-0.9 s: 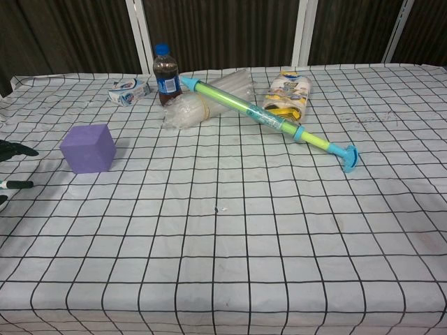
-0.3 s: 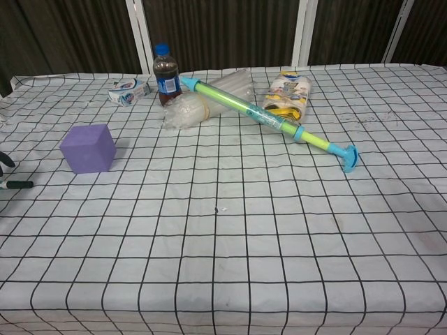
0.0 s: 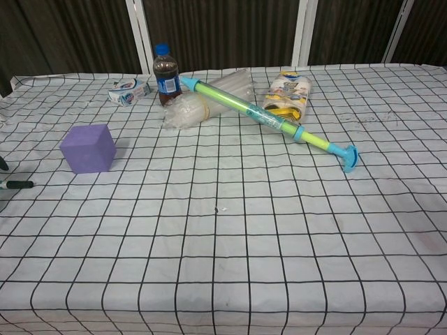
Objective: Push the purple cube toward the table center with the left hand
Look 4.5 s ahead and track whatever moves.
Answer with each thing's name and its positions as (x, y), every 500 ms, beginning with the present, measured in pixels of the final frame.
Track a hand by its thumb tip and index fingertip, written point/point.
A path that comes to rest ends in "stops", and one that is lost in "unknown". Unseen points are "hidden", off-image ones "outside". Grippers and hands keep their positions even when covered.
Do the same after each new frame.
purple cube: (89, 149) (89, 149) (89, 149) (89, 149) (89, 149) (123, 153) (162, 161) (173, 171) (178, 175) (178, 175)
green marker with black cap: (7, 185) (4, 189) (4, 188) (6, 160) (26, 146) (68, 145) (113, 145) (122, 142) (80, 161) (45, 178)
left robot hand: (0, 185)/(7, 169) outside outside (0, 161)/(2, 149) (25, 150)/(29, 140) (73, 149)/(77, 139) (117, 149)/(123, 139) (121, 146)/(126, 136) (78, 167)/(82, 156) (40, 185)/(55, 152)

